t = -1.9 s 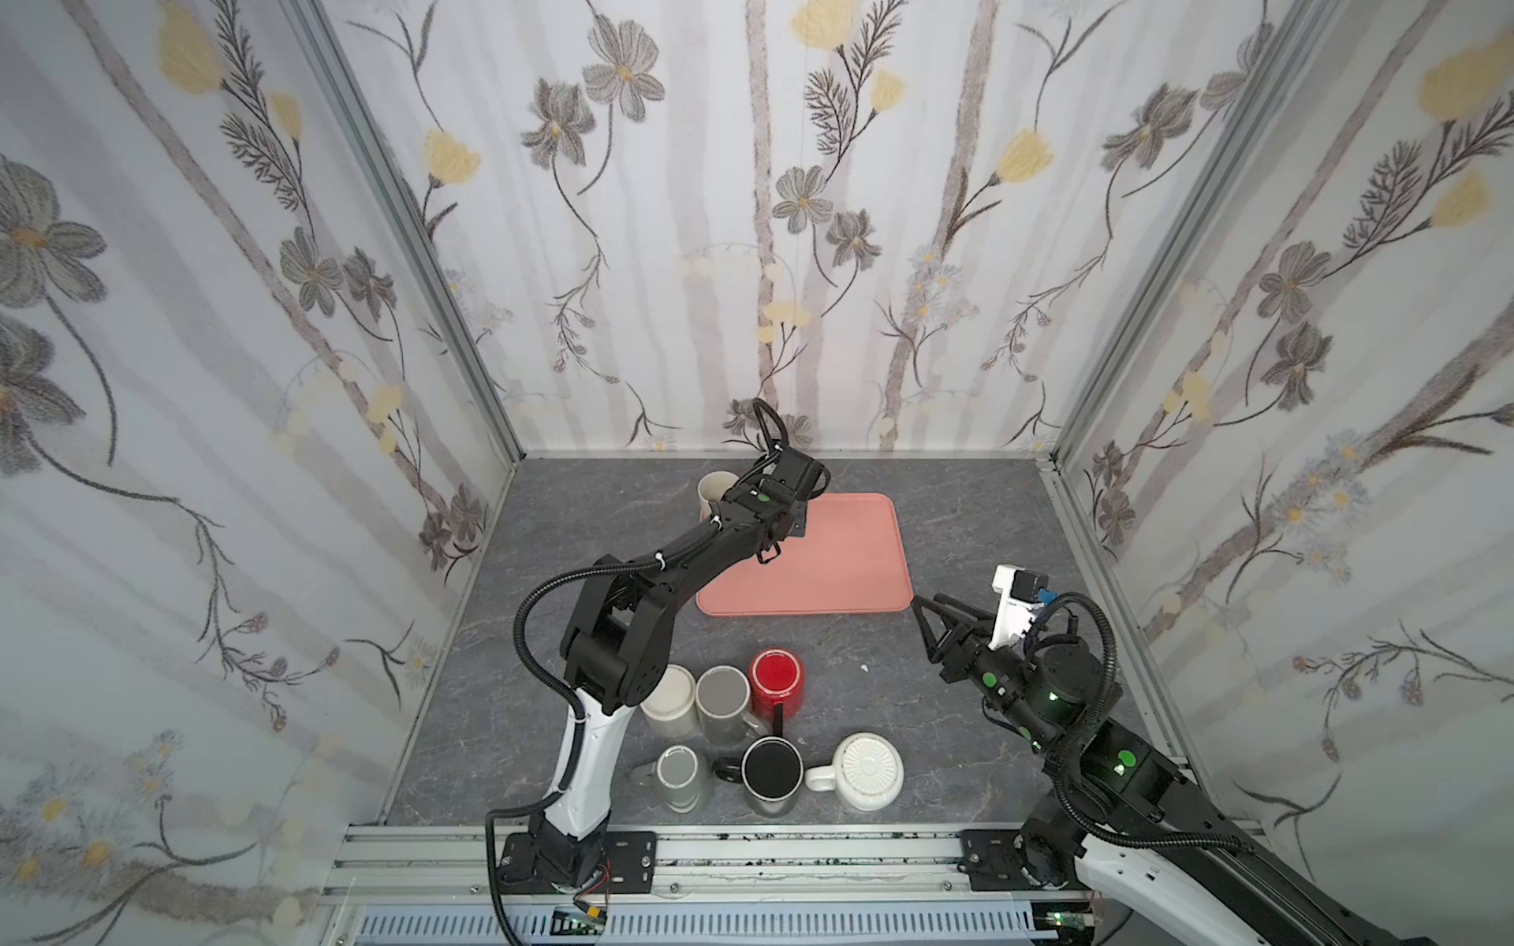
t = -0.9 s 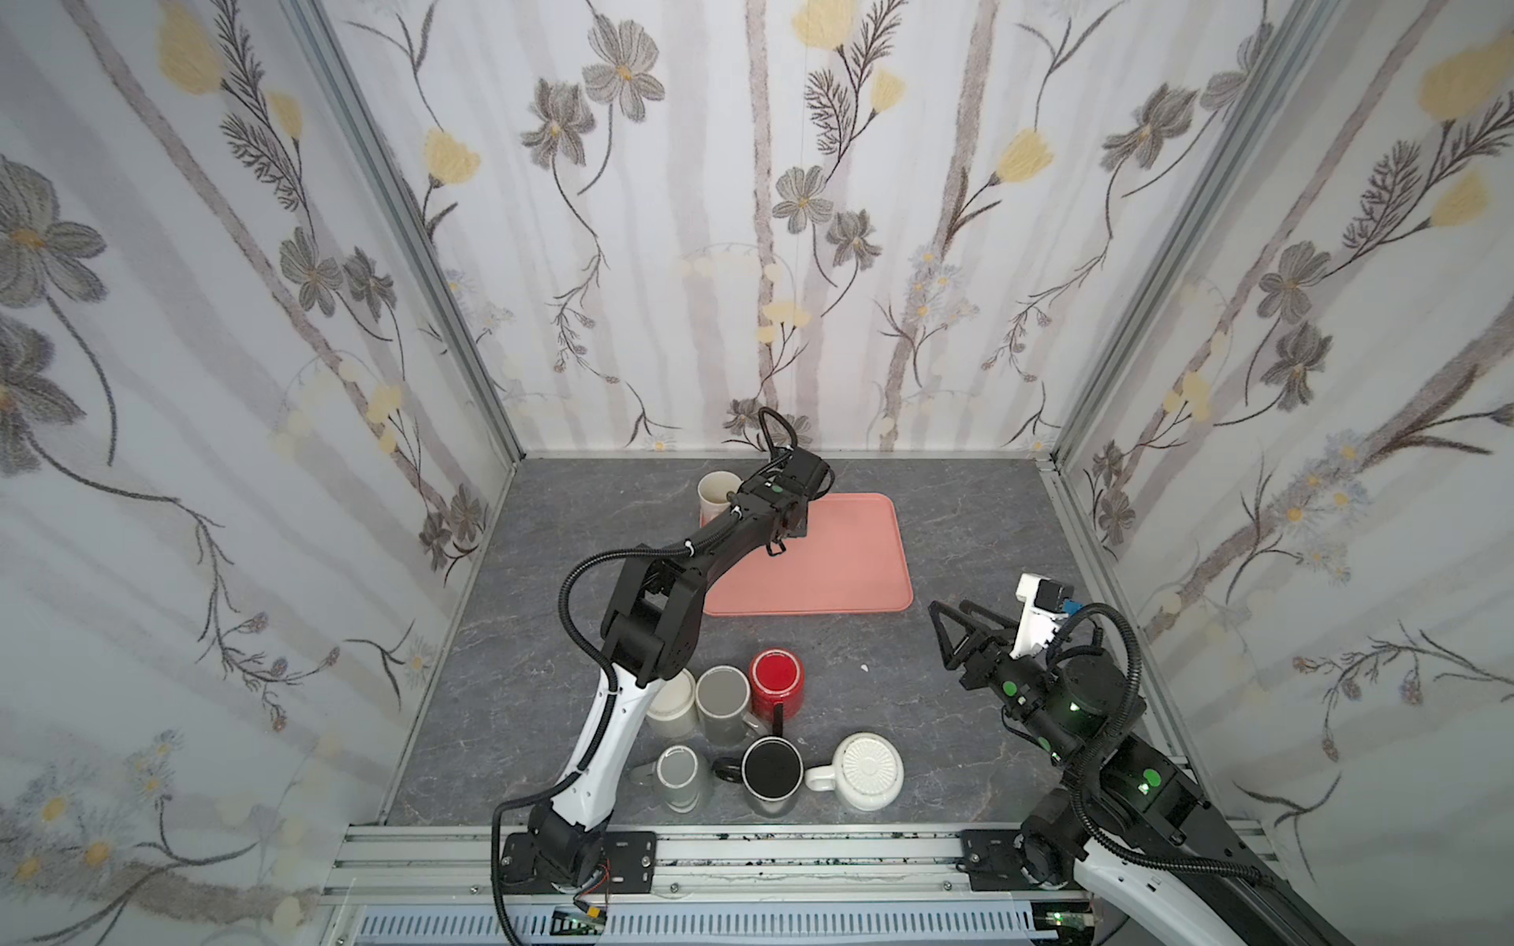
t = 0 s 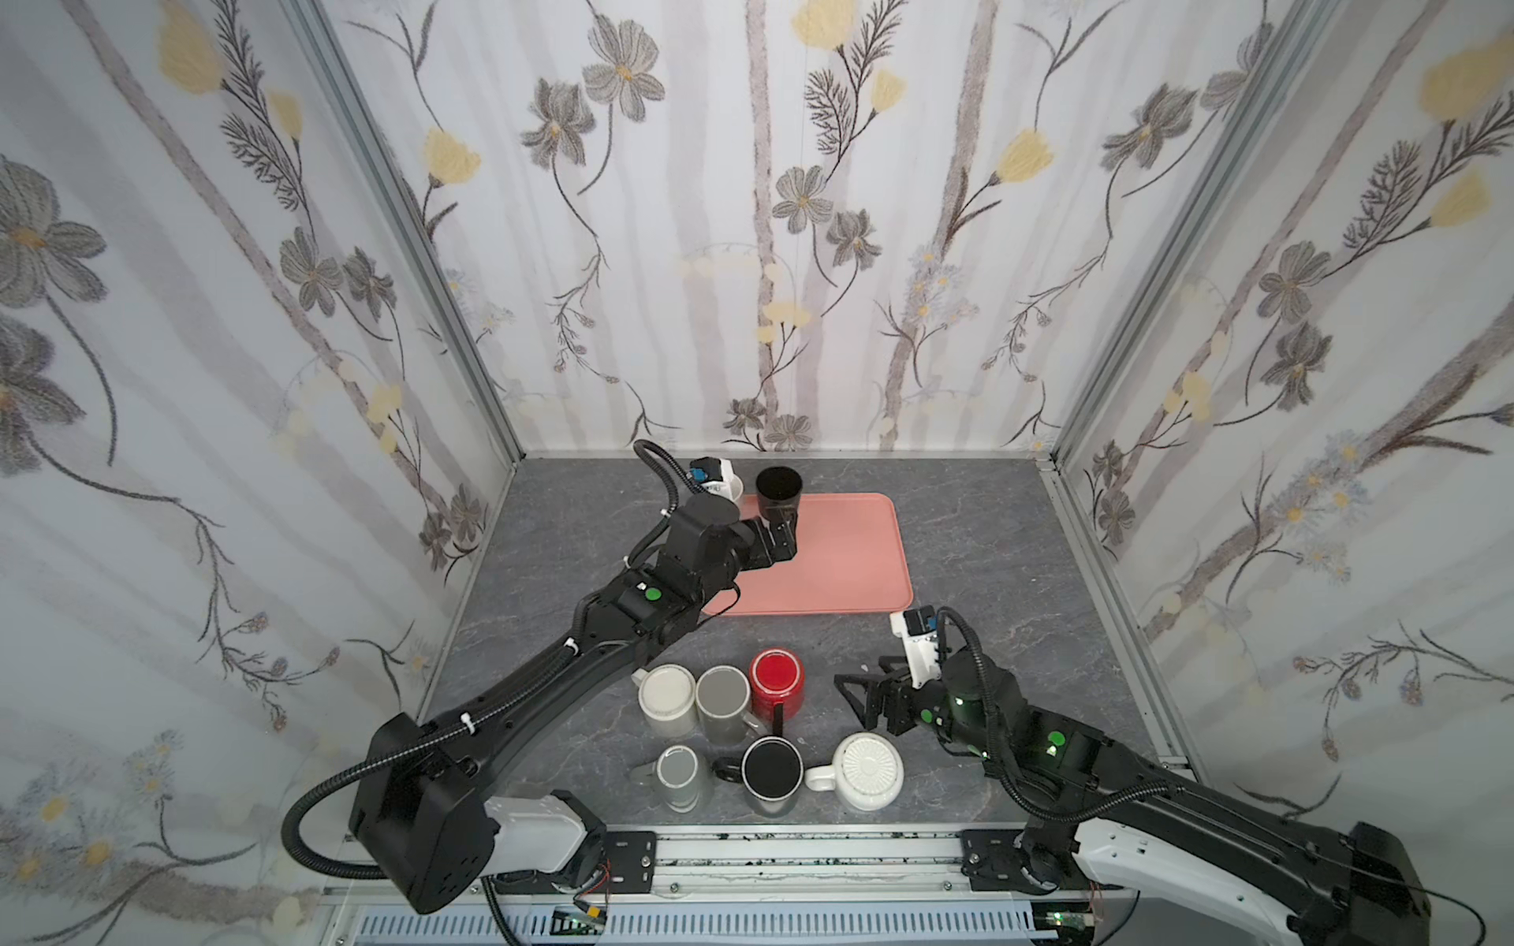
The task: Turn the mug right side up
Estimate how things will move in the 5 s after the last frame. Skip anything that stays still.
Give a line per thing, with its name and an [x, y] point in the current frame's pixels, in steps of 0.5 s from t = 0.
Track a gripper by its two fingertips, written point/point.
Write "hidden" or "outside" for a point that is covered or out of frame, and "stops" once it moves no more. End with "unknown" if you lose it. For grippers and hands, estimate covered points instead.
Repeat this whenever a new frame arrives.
red mug: [776, 686] [776, 686] [776, 686] [776, 683] [776, 678] [782, 665] [783, 662] [781, 662] [797, 631] [817, 592] [832, 547]
left gripper: [757, 525]/[792, 523] [717, 549]/[757, 539] [703, 556]/[745, 546] [700, 558]/[743, 550] [700, 562]/[743, 553] [700, 565]/[743, 555] [700, 565]/[743, 556] [702, 565]/[745, 558] [704, 563]/[749, 557] [706, 560]/[753, 555] [718, 558]/[763, 556]
right gripper: [835, 679]/[878, 665] [783, 721]/[807, 707] [774, 721]/[795, 707] [774, 718]/[791, 707] [776, 715]/[788, 707] [795, 695]/[812, 683] [800, 691]/[813, 678] [798, 687]/[806, 679] [810, 660]/[817, 653] [825, 627]/[834, 621] [836, 588]/[845, 583]

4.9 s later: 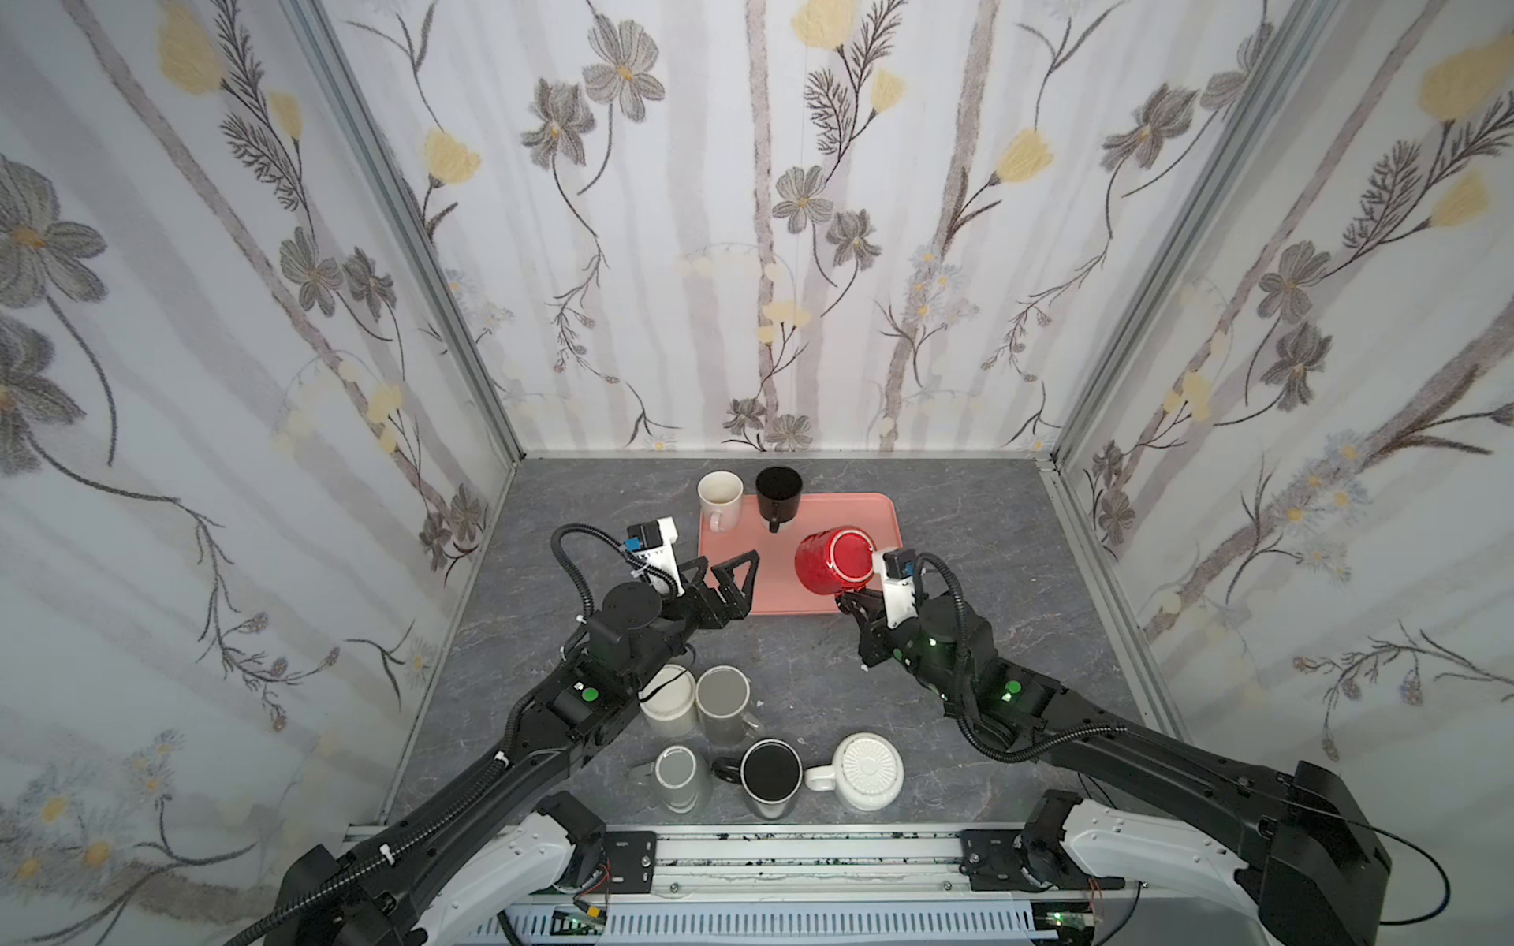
red mug: [833, 561] [830, 494] [800, 506] [803, 508] [823, 502] [853, 493] [863, 488] [845, 491] [827, 497] stops
left gripper: [707, 558]/[757, 553] [759, 558]/[785, 565] [783, 556]/[795, 568] [786, 556]/[795, 563] [799, 547]/[806, 552] [829, 533]/[837, 537] [853, 521]/[862, 525] [842, 518]/[852, 521] [822, 520]/[833, 523] [815, 520]/[835, 523] [818, 503]/[850, 506]
right gripper: [837, 601]/[847, 596] [830, 539]/[837, 532] [802, 551]/[809, 544] [800, 553]/[809, 546] [833, 565]/[850, 553] [898, 580]/[925, 569] [955, 593]/[987, 589] [986, 599]/[1021, 602] [992, 603]/[1028, 605] [983, 601]/[1025, 605] [929, 618]/[971, 613]

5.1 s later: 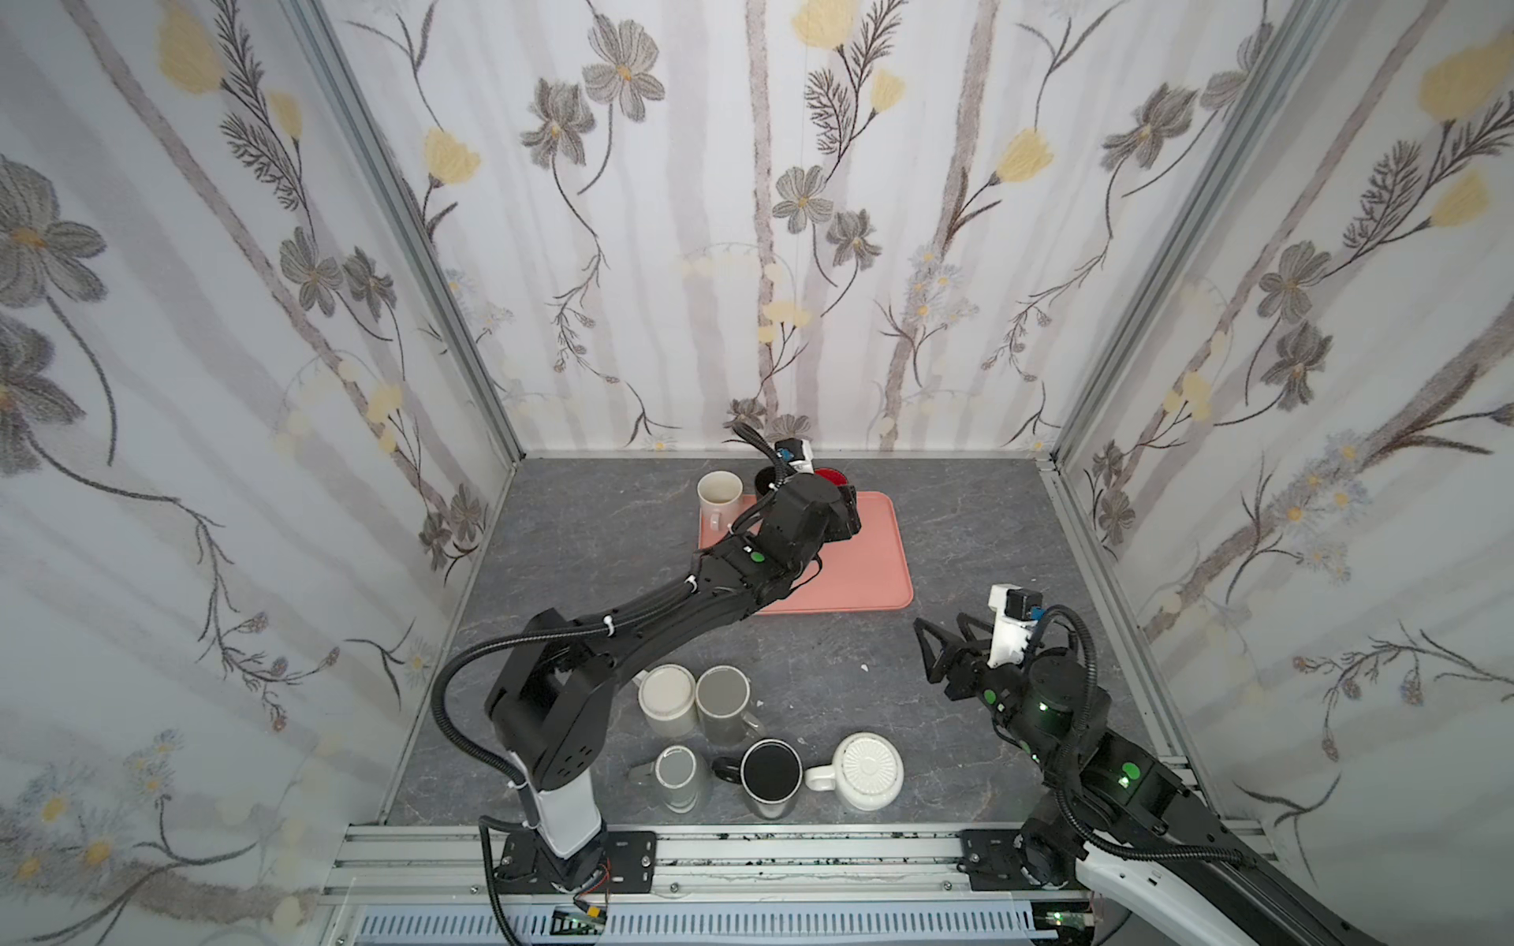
tall gray mug: [724, 702] [724, 702] [724, 702] [728, 698] [748, 676] [762, 665] [759, 665] [771, 653] [798, 626] [819, 556] [788, 514]
left gripper: [818, 499]/[854, 501] [757, 539]/[795, 530] [681, 565]/[736, 552] [650, 576]/[707, 563] [638, 580]/[697, 566] [648, 584]/[705, 570] [648, 584]/[707, 570] [658, 584]/[714, 572] [675, 580]/[730, 568] [723, 582]/[762, 583] [759, 571]/[777, 586]
right gripper: [916, 622]/[958, 615] [818, 691]/[856, 665] [751, 719]/[782, 701] [731, 723]/[750, 708] [743, 700]/[758, 691] [769, 691]/[788, 679] [776, 681]/[788, 674] [783, 676]/[792, 669] [810, 654]/[819, 649] [836, 591]/[845, 584] [809, 553]/[816, 546]

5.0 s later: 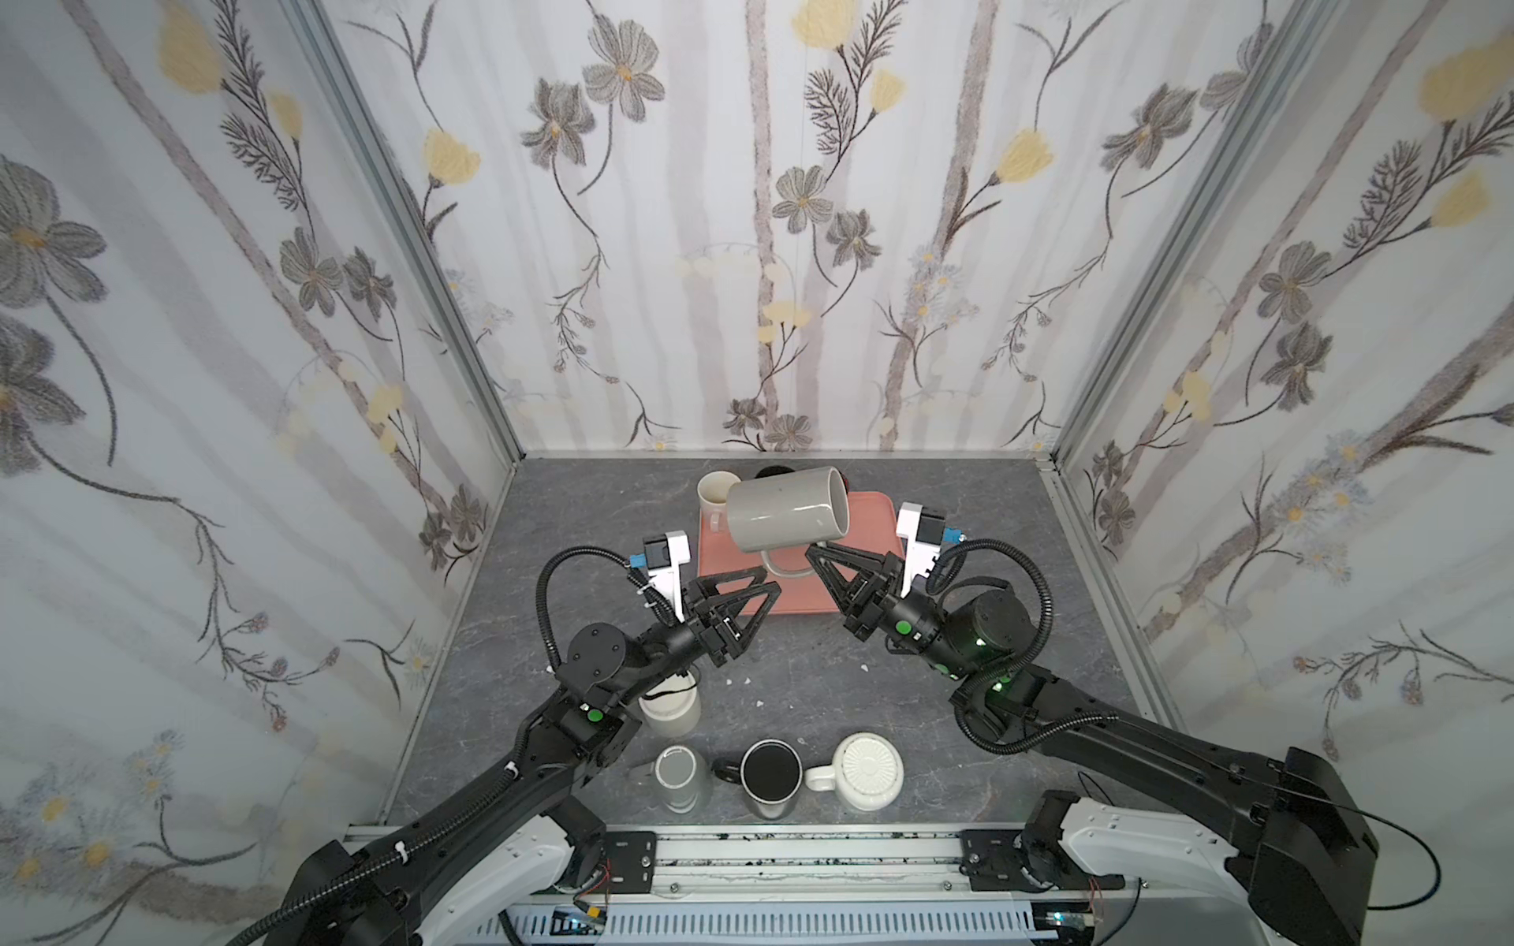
tall gray mug: [785, 511] [763, 532] [781, 516] [842, 485] [880, 485] [880, 493] stops
left gripper: [762, 570]/[778, 587] [763, 573]/[770, 578] [771, 557]/[778, 562] [827, 517]/[834, 524] [876, 507]/[885, 510] [877, 516]/[887, 519] [870, 522]/[879, 524] [862, 521]/[889, 525] [861, 488]/[899, 487] [766, 535]/[816, 531] [718, 567]/[768, 556]
right gripper: [807, 551]/[814, 544] [791, 576]/[799, 566] [820, 584]/[835, 564] [903, 596]/[934, 591] [933, 632]/[964, 629] [937, 648]/[968, 648] [937, 655]/[969, 655] [927, 661]/[962, 659] [891, 658]/[932, 648] [833, 729]/[876, 714] [844, 782]/[875, 768]

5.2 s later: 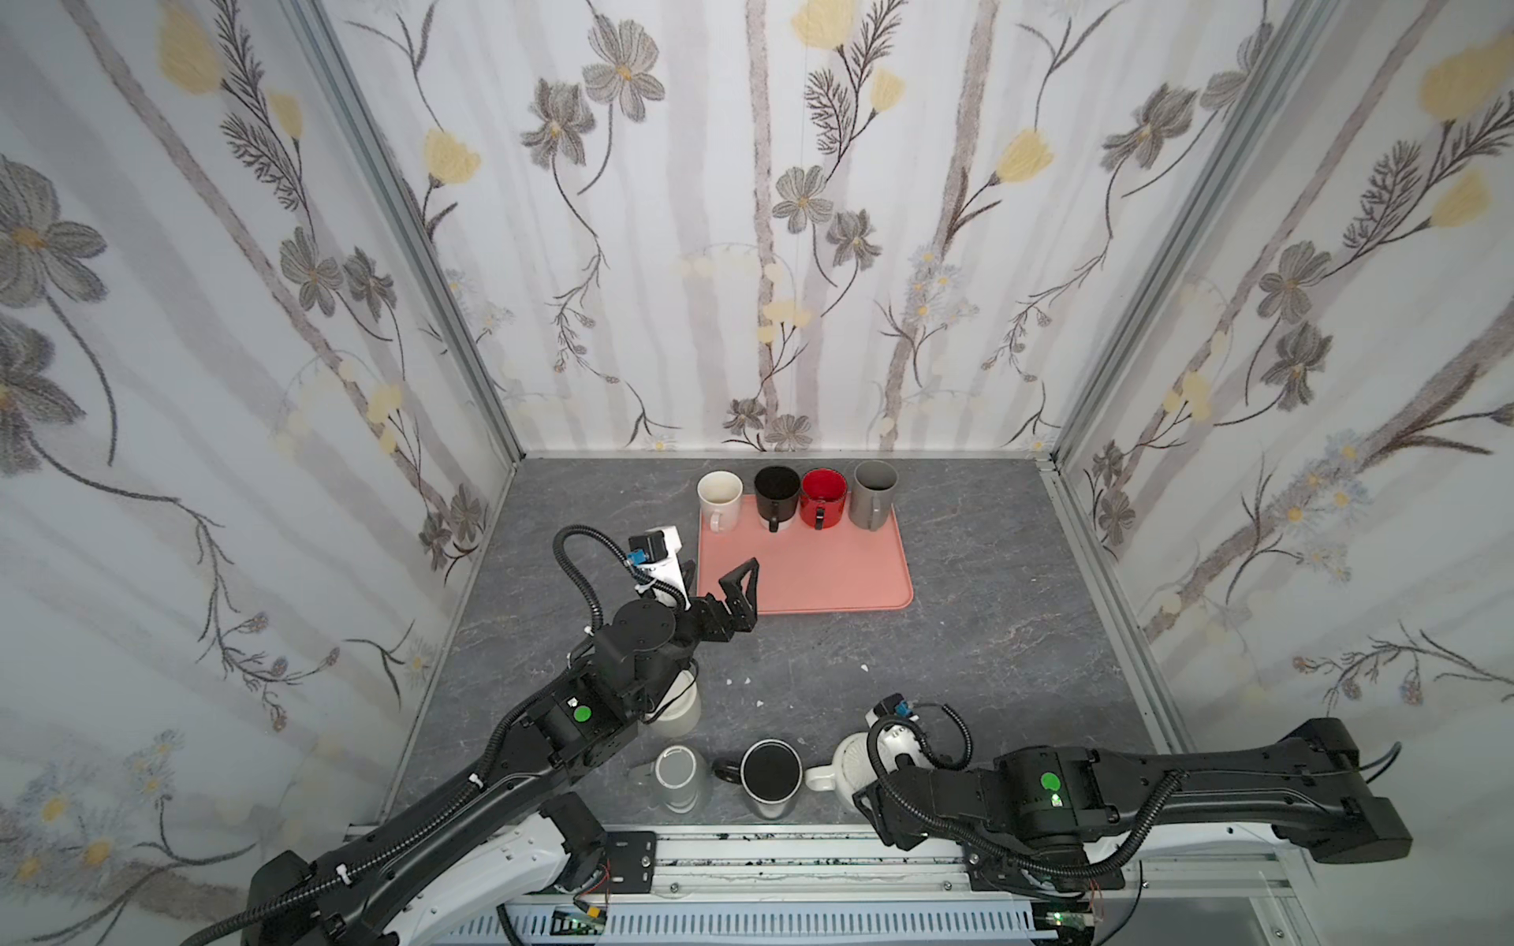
large white mug: [866, 771] [866, 771] [849, 729] [837, 702] [837, 702] [837, 699] [837, 695] [837, 695] [840, 692] stops
right gripper: [854, 797]/[880, 783] [866, 811]/[887, 795] [857, 755]/[884, 742] [828, 743]/[859, 731] [816, 743]/[841, 735] [818, 738]/[840, 731] [824, 735]/[843, 727] [832, 733]/[850, 726] [833, 731]/[849, 724] [842, 724]/[854, 718] [846, 718]/[857, 713]

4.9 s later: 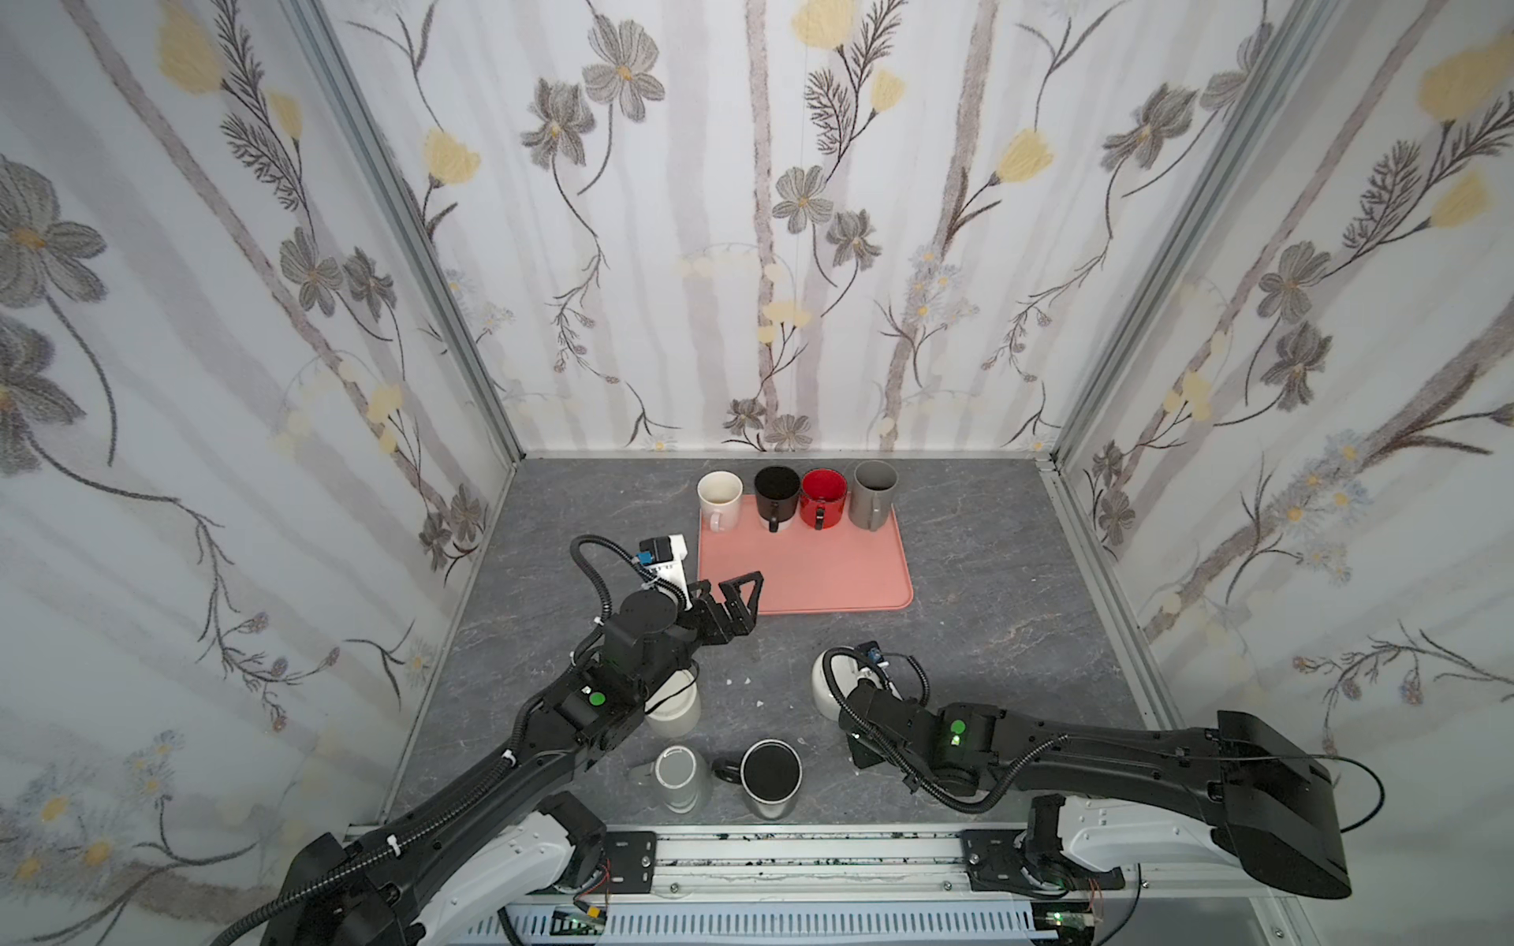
large white mug: [842, 686] [852, 667] [847, 562] [832, 505] [801, 520] [792, 523] [784, 516] [747, 540] [733, 558] hidden hidden
left gripper: [707, 582]/[762, 572] [714, 579]/[766, 572] [745, 574]/[784, 587] [768, 569]/[796, 594] [777, 568]/[799, 590] [785, 570]/[795, 575] [773, 557]/[780, 562] [736, 575]/[745, 577] [723, 587]/[733, 590] stops
right gripper: [842, 721]/[854, 717] [859, 705]/[868, 700] [854, 607]/[864, 601] [842, 555]/[851, 548] [818, 571]/[826, 564] [809, 575]/[818, 568] [840, 585]/[852, 563] [867, 590]/[892, 575] [883, 593]/[909, 583] [892, 597]/[918, 587] [892, 601]/[920, 589]

